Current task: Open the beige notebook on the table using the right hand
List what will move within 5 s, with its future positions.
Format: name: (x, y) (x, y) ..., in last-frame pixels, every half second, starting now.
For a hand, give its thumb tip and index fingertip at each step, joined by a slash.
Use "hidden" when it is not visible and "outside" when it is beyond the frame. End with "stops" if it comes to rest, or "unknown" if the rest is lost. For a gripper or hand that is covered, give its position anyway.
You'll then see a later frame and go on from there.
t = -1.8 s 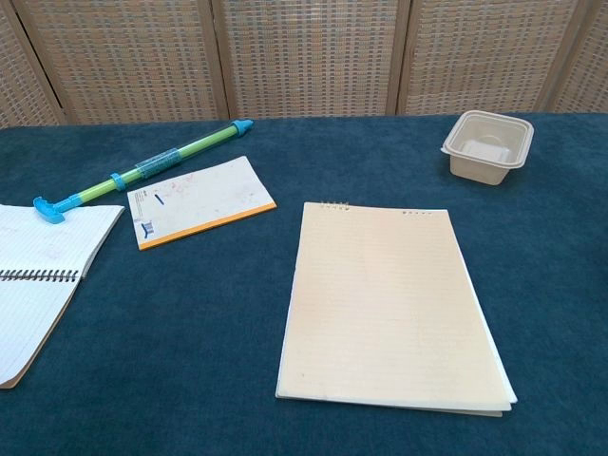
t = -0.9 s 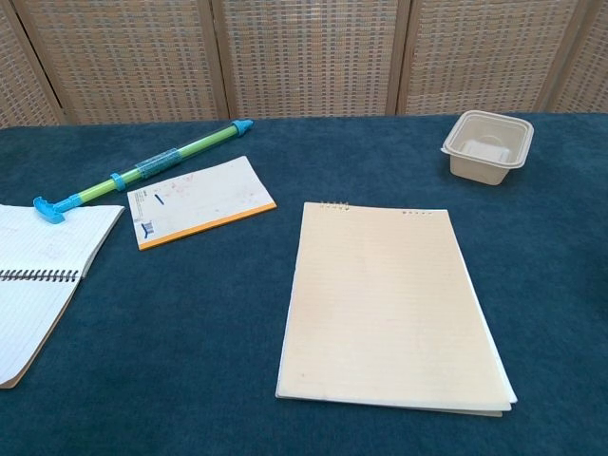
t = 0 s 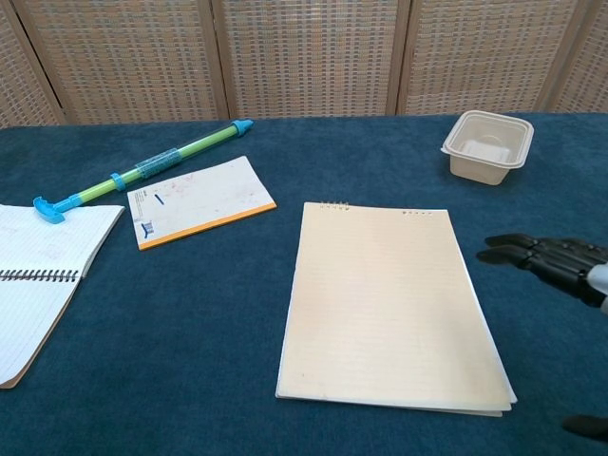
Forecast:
beige notebook: (388, 310) (388, 310) (388, 310) (388, 310) (388, 310) (387, 308) (387, 308) (387, 308) (386, 304) (381, 285) (373, 269)
five-fingered robot hand: (563, 423)/(477, 256) (482, 429)/(408, 264) (449, 426)/(384, 275) (443, 431)/(384, 287) (430, 420)/(381, 289) (428, 403)/(387, 288) (430, 403)/(391, 290) (431, 405)/(393, 293) (429, 399)/(394, 296) (431, 351)/(394, 276) (419, 308)/(380, 241)

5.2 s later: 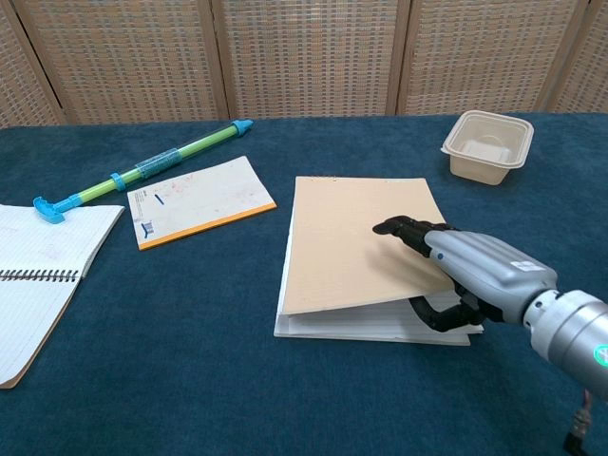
beige notebook: (371, 264) (369, 259) (377, 271) (406, 304) (448, 346) (480, 374) (495, 391) (496, 371) (480, 325) (465, 302) (463, 284)
five-fingered robot hand: (412, 295)/(373, 229) (409, 251)/(386, 227) (421, 227)/(401, 221) (460, 240)/(434, 231) (530, 275)/(497, 258) (604, 326)/(562, 304) outside outside (466, 162)/(451, 150) (401, 108)/(392, 98) (411, 73)/(405, 55)

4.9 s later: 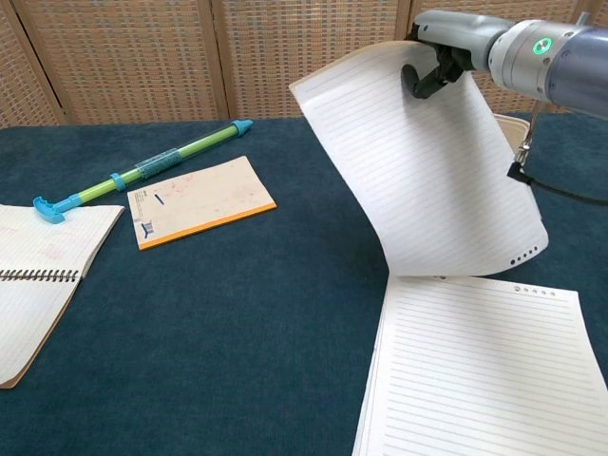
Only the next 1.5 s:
beige notebook: (464, 287) (461, 271) (468, 290) (472, 302)
five-fingered robot hand: (407, 67)/(400, 59) (429, 96)/(426, 38) (448, 113)/(435, 40) (459, 123)/(441, 42)

